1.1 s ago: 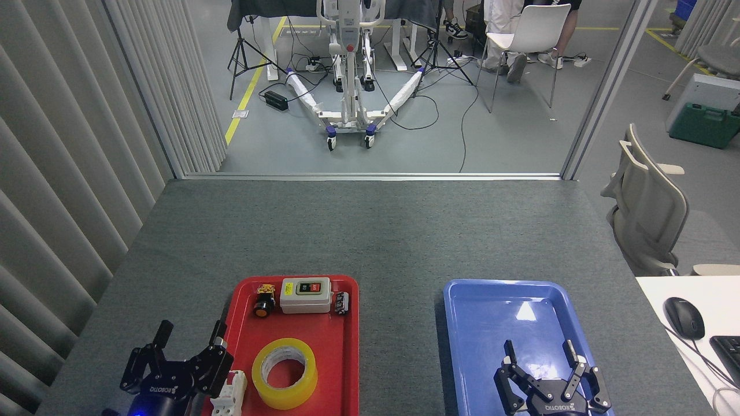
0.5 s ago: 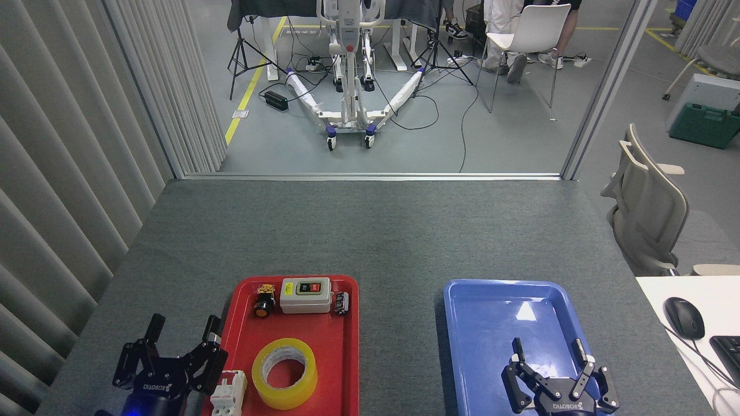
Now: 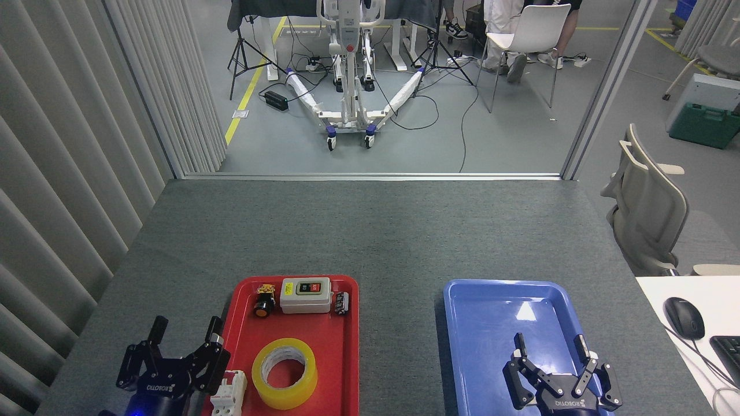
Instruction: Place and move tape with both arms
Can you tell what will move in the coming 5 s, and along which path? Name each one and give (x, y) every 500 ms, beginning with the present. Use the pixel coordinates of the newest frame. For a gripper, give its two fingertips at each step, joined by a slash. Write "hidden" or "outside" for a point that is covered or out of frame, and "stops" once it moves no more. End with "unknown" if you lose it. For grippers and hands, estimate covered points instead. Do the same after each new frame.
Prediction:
yellow tape roll: (284, 373) (284, 373) (284, 373) (284, 373) (284, 373) (284, 373) (284, 373) (287, 368) (316, 338) (399, 325) (415, 334)
robot's left gripper: (164, 314)/(214, 314) (212, 322)/(256, 325) (224, 336)/(267, 352) (229, 336)/(270, 354) (229, 348)/(270, 363) (241, 347)/(281, 360) (249, 353)/(281, 361) (266, 365)/(266, 365) (316, 318)/(316, 318) (402, 316)/(402, 316) (420, 325)/(420, 325)
robot's right gripper: (575, 335)/(519, 334) (576, 332)/(520, 332) (581, 333)/(525, 333) (581, 335)/(525, 335) (582, 337)/(525, 336) (583, 343)/(526, 342) (586, 340)/(529, 340) (587, 335)/(530, 334) (586, 334)/(529, 334) (563, 332)/(509, 339) (494, 345)/(458, 384)

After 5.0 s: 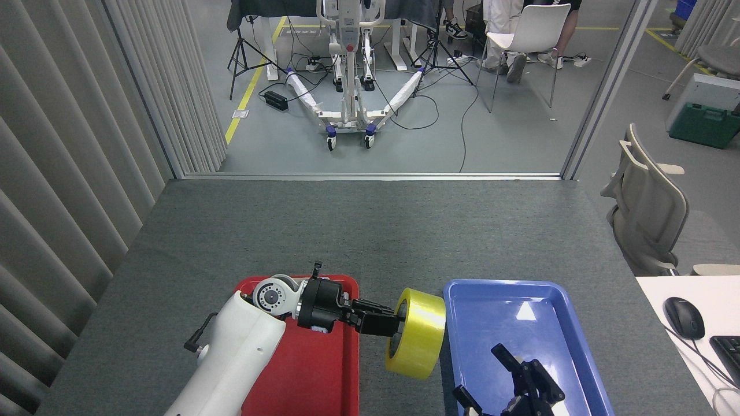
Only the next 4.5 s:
yellow tape roll: (415, 334) (422, 354) (442, 353) (498, 341) (534, 343) (513, 366) (497, 368) stops
robot's left gripper: (420, 325)/(420, 325) (427, 347)/(427, 347) (417, 347)/(425, 356) (360, 285)/(358, 284) (251, 289)/(275, 279) (218, 301)/(264, 299) (205, 322)/(252, 310) (204, 311)/(256, 311) (211, 318)/(261, 320) (218, 315)/(267, 316)
robot's right gripper: (494, 345)/(458, 384) (434, 357)/(409, 392) (415, 374)/(415, 374) (482, 348)/(482, 348) (511, 353)/(511, 353) (529, 357)/(485, 352) (586, 288)/(533, 294) (575, 316)/(520, 322) (578, 326)/(525, 323) (574, 327)/(521, 325)

